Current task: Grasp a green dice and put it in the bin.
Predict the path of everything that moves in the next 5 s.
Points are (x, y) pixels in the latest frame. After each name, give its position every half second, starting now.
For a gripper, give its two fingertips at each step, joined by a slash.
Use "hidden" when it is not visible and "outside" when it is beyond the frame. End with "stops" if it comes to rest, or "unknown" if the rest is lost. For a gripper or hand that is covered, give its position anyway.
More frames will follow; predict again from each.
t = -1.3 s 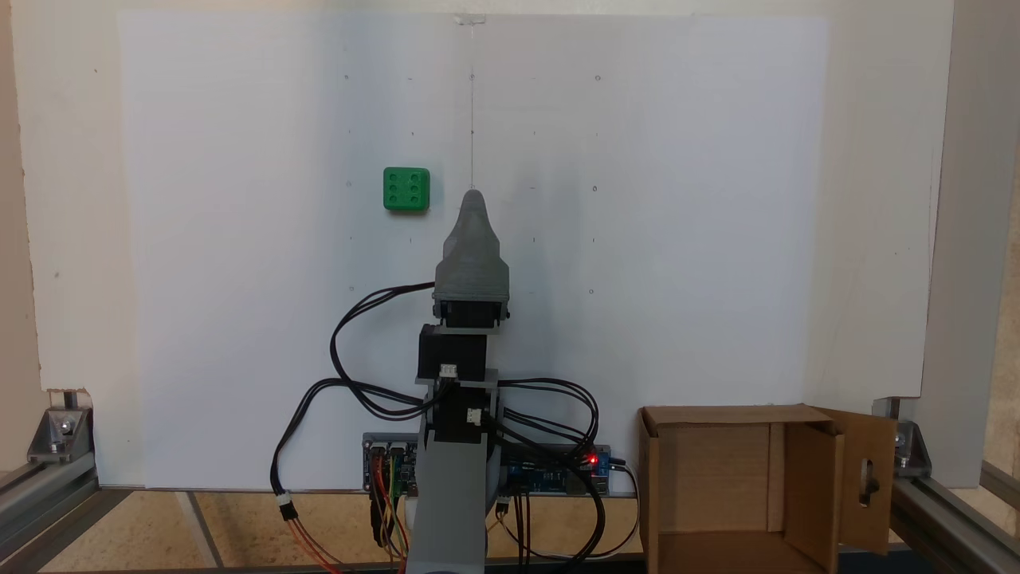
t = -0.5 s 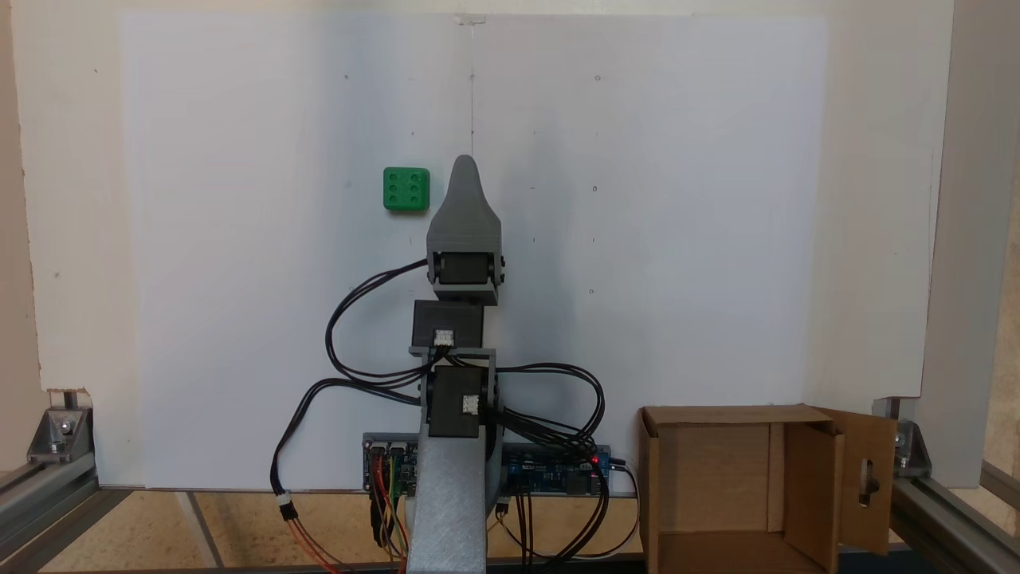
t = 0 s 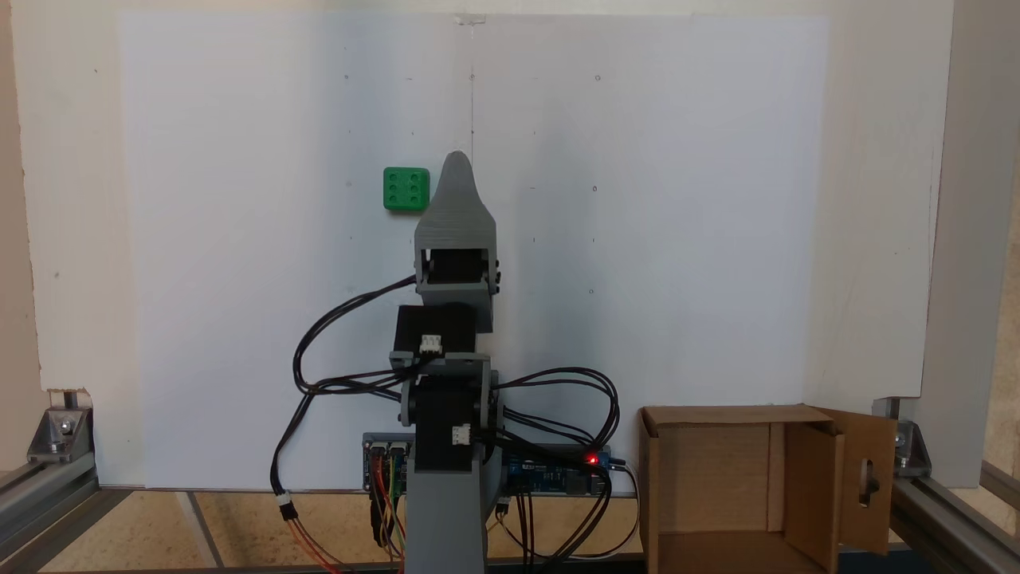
gripper: (456, 149)/(460, 198) (450, 163)/(454, 232) (460, 175)/(453, 247) (405, 155)/(403, 226) (399, 143)/(395, 214) (403, 143)/(399, 212) (407, 155)/(403, 223) (400, 153)/(397, 218) stops

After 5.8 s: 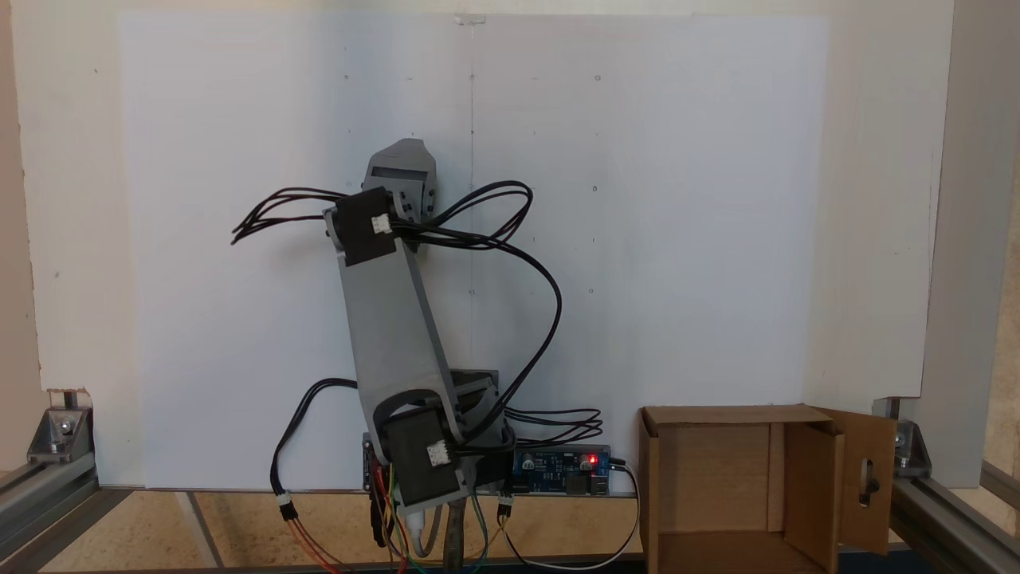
green dice: hidden hidden hidden hidden hidden hidden (547, 212) (601, 293) (690, 428) (743, 505) (739, 496)
gripper: (416, 149)/(408, 208) (416, 148)/(409, 205) (417, 152)/(410, 204) (418, 168)/(413, 202) (420, 178)/(415, 208) (444, 180)/(430, 213) (516, 183)/(491, 212) (700, 302)/(663, 319) (757, 493)/(718, 494) (775, 506)/(741, 504) (802, 502)/(741, 501)

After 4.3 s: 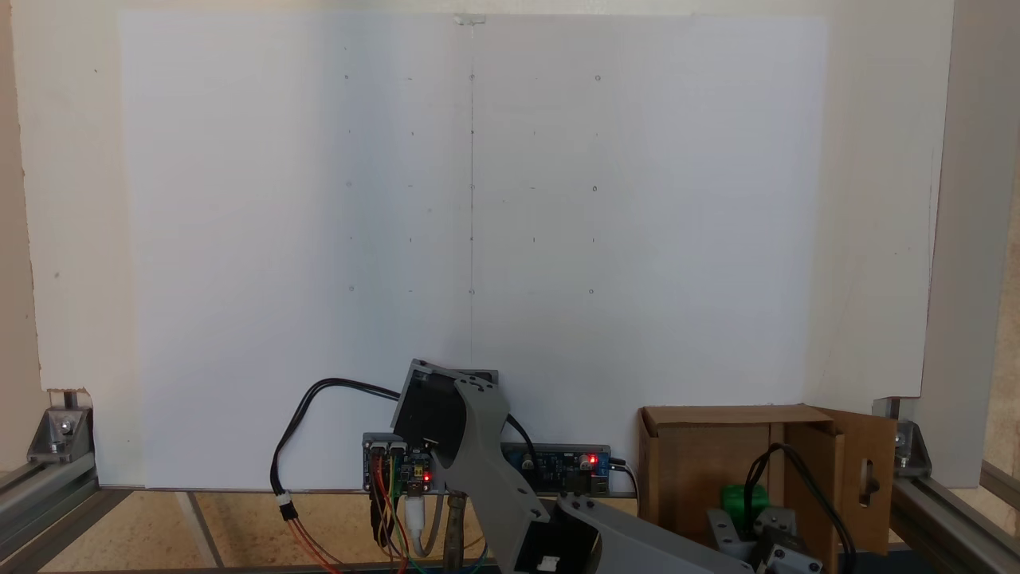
green dice: (744, 509) (741, 500) (737, 491) (733, 482) stops
gripper: (781, 516)/(746, 515) (793, 505)/(738, 503) (863, 443)/(789, 440) (672, 153)/(624, 204) (457, 130)/(459, 187) (467, 131)/(468, 167) (466, 140)/(468, 157) (465, 157)/(468, 166) (466, 175)/(468, 180) (468, 192)/(470, 195) (468, 193)/(470, 197)

